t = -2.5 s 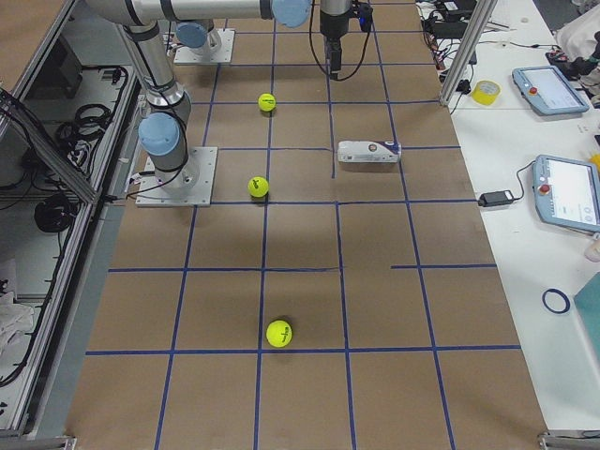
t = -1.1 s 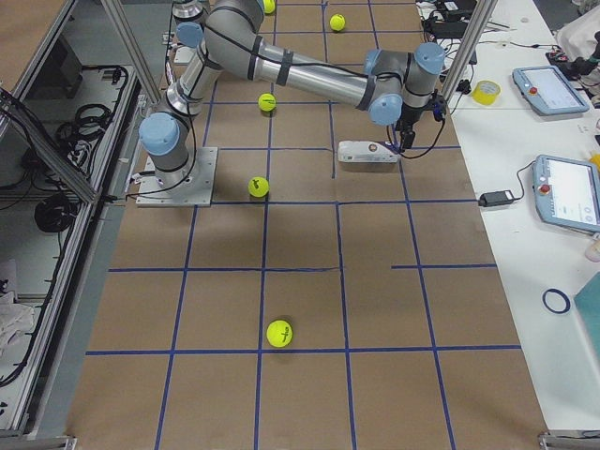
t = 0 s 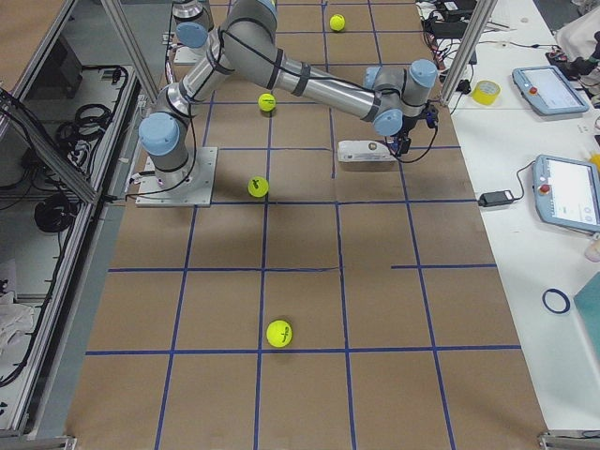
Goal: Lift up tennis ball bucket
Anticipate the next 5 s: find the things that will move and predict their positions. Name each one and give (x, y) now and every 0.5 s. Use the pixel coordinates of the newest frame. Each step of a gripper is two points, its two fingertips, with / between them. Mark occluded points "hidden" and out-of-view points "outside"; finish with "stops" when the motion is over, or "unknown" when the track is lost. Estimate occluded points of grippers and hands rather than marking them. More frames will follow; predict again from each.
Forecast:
white tennis ball can: (369, 152) (369, 152) (367, 137) (364, 120) (360, 103) (350, 89) (344, 83) (344, 89) stops
robot's left gripper: outside outside outside outside outside outside outside outside outside outside (340, 7)/(345, 12)
robot's right gripper: (393, 138)/(397, 156) (386, 144)/(390, 161) (389, 147)/(392, 161) (390, 134)/(393, 144) (373, 91)/(380, 99) (347, 66)/(358, 70) (342, 74)/(356, 75) (339, 72)/(359, 75) (344, 62)/(365, 70) (330, 43)/(350, 56) (320, 30)/(332, 46)

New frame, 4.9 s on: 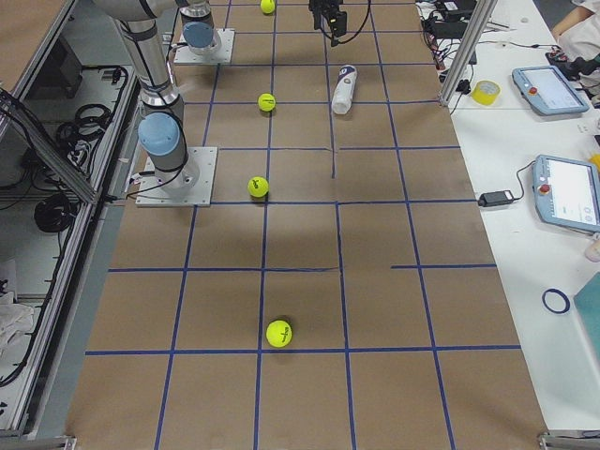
white tennis ball can: (344, 90) (344, 90) (344, 90) (344, 90) (344, 91) (346, 97) (353, 81) (359, 63) (366, 40) (366, 45) (365, 51)
robot's left gripper: outside/(341, 5) (345, 27)/(351, 30) (347, 51)/(351, 55) (347, 64)/(350, 68) (346, 70)/(348, 74) (347, 75)/(349, 76) (357, 63)/(359, 64) (371, 34)/(372, 35) (378, 19)/(378, 20) (381, 24)/(381, 25) (376, 35)/(376, 35)
robot's right gripper: (319, 31)/(335, 46) (333, 33)/(338, 49) (341, 42)/(342, 60) (336, 43)/(336, 61) stops

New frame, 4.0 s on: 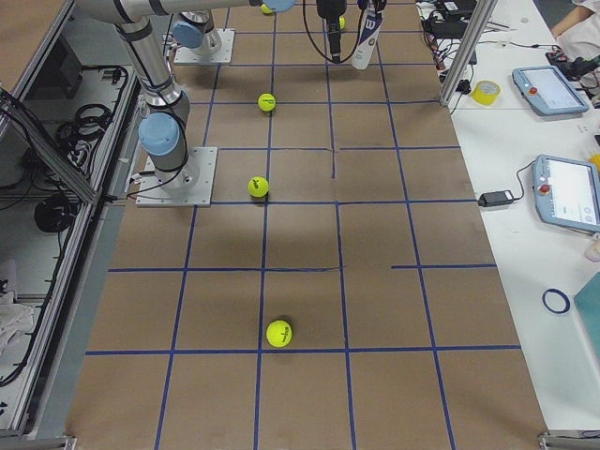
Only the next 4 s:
white tennis ball can: (367, 38) (366, 45) (365, 51) (365, 58) stops
robot's left gripper: (378, 19)/(378, 20) (381, 24)/(381, 25) (375, 35)/(376, 36) (372, 41)/(372, 43) (369, 33)/(370, 41) outside/(364, 13) outside outside outside
robot's right gripper: (336, 44)/(337, 62) (336, 44)/(337, 62) (336, 44)/(337, 62) (336, 44)/(337, 62) (336, 44)/(337, 62) (336, 44)/(337, 62) (336, 43)/(337, 62) (347, 29)/(349, 49) (351, 39)/(353, 58)

